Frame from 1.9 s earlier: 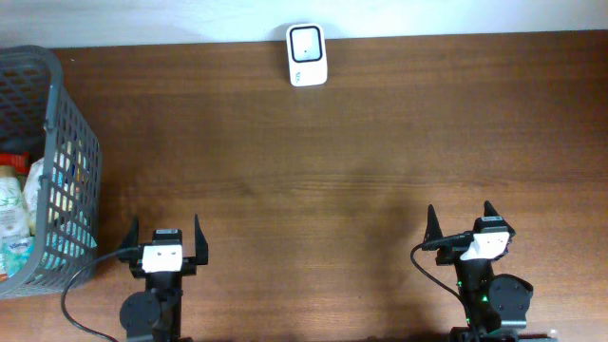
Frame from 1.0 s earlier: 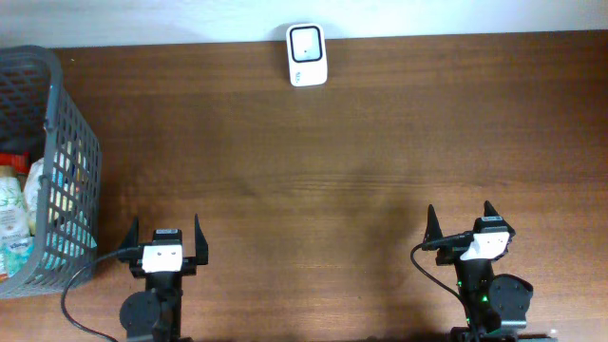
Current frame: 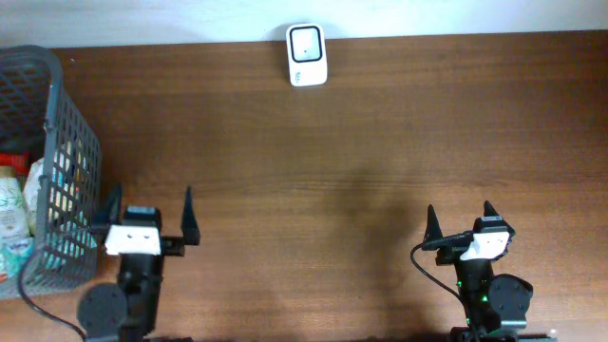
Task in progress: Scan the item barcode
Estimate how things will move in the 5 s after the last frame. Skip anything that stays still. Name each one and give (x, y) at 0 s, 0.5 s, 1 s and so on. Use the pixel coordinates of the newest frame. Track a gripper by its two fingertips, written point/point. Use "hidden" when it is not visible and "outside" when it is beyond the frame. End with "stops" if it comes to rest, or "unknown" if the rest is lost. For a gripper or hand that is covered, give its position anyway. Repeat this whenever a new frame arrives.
pale yellow snack bag: (53, 192) hidden (53, 192) (53, 192) (44, 107) (276, 162) (338, 183) (342, 185) (346, 188) stops
white tube with gold cap: (11, 209) hidden (11, 209) hidden (25, 209) (25, 209) (25, 209) (25, 209) (25, 209) (19, 204) (107, 123)
robot's left gripper: (122, 185)/(186, 190) (130, 68)/(189, 78) outside (34, 196)/(57, 161) outside (318, 153)/(318, 153) (244, 51)/(299, 57) outside/(29, 150) (13, 207)/(61, 189) (33, 204)/(43, 202) outside

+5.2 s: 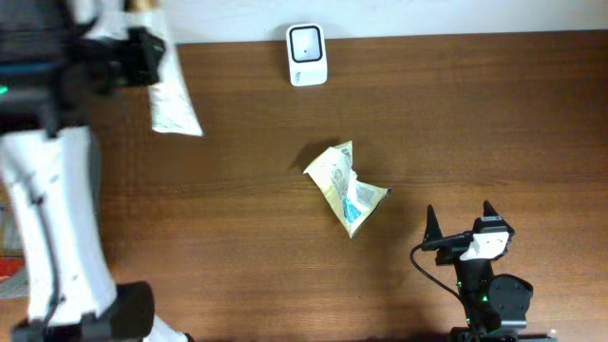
white tube with gold cap: (167, 70) (290, 175) (296, 175) stops
orange spaghetti packet: (11, 215) (11, 215) (11, 215) (11, 215) (11, 215) (11, 207) (9, 194) (8, 181) (65, 137) (137, 85) (187, 126)
robot's left gripper: (158, 47)/(165, 46) (276, 154)/(316, 156) outside/(33, 52) outside/(26, 175) outside/(27, 208) (2, 209)/(9, 208) (12, 184)/(19, 182) outside/(3, 175) outside (131, 72)/(140, 73) (252, 166)/(257, 165)

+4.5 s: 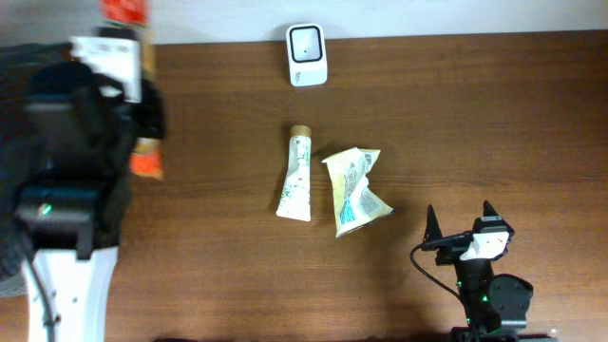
orange spaghetti packet: (137, 85) (187, 126) (237, 166) (257, 182) stops
teal wipes pouch: hidden hidden hidden hidden (72, 237) (72, 237) (67, 225) (74, 161) (118, 101) (171, 146) (224, 192)
robot's left gripper: (131, 72)/(140, 73) (252, 166)/(257, 165) (226, 121)/(272, 116) outside/(68, 39) outside (0, 219)/(35, 182) (51, 235)/(58, 227) outside (174, 98)/(174, 98) (162, 92)/(211, 98) outside/(7, 106)

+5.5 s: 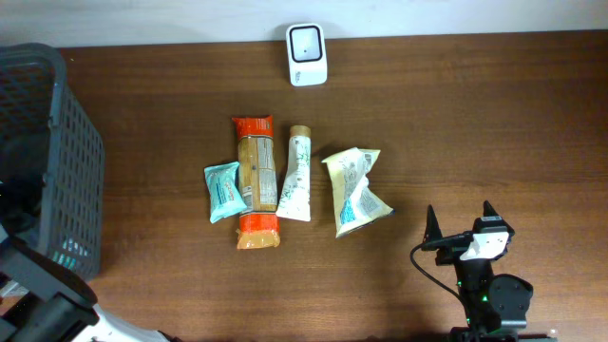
small green tissue pack: (65, 260) (71, 259) (73, 258) (60, 251) (106, 91) (326, 131) (405, 169) stops
robot's left gripper: (23, 238)/(54, 196) (62, 245)/(63, 244) (48, 256)/(81, 226) (63, 246)/(63, 246) (133, 52)/(133, 52) (350, 113)/(350, 113) (392, 139)/(436, 151) (198, 53)/(255, 53) (111, 63)/(171, 67) stops
robot's right gripper: (431, 206)/(482, 202) (432, 206)/(482, 202) (432, 206)/(482, 202) (432, 206)/(482, 202) (432, 206)/(482, 202) (432, 206)/(482, 202) (432, 206)/(482, 202) (432, 206)/(482, 202) (432, 206)/(482, 202) (422, 210)/(472, 199) (430, 154)/(481, 148)

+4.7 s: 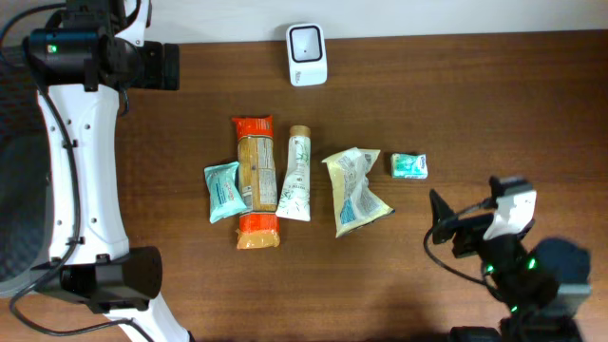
small green tissue pack: (409, 166) (409, 166) hidden (422, 150) (422, 150) (397, 119) (368, 76) (339, 34) hidden hidden hidden
robot's right gripper: (433, 191)/(487, 179) (406, 154)/(441, 150) (395, 172)/(399, 172) (418, 122)/(451, 124) (427, 153)/(433, 154) (405, 126)/(405, 126) (423, 116)/(423, 116) (328, 90)/(328, 90) (318, 24)/(319, 24) (312, 33)/(312, 33) (407, 76)/(407, 76)

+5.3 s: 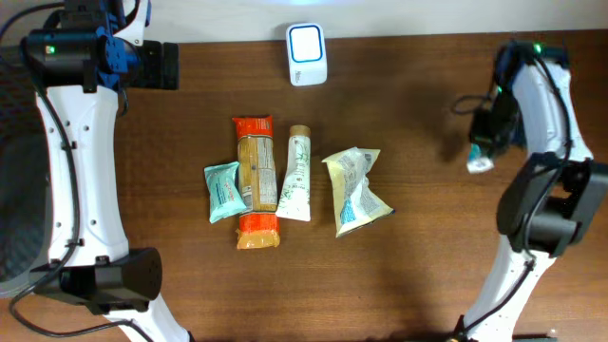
pale yellow snack bag: (355, 191) (355, 191) (356, 190) (357, 183) (359, 176) (359, 173) (357, 171) (365, 175) (367, 170) (360, 154) (355, 144)
small green tissue pack: (480, 159) (488, 173) (494, 184) stops
robot's right gripper: (485, 157)/(485, 157) (402, 129)/(436, 135) (352, 182)/(360, 182) (369, 156)/(373, 154) (372, 128)/(396, 121) (400, 166)/(435, 183) (358, 170)/(382, 185) (374, 182)/(382, 180) (370, 178)/(392, 182) (397, 163)/(397, 163) (384, 139)/(384, 139)

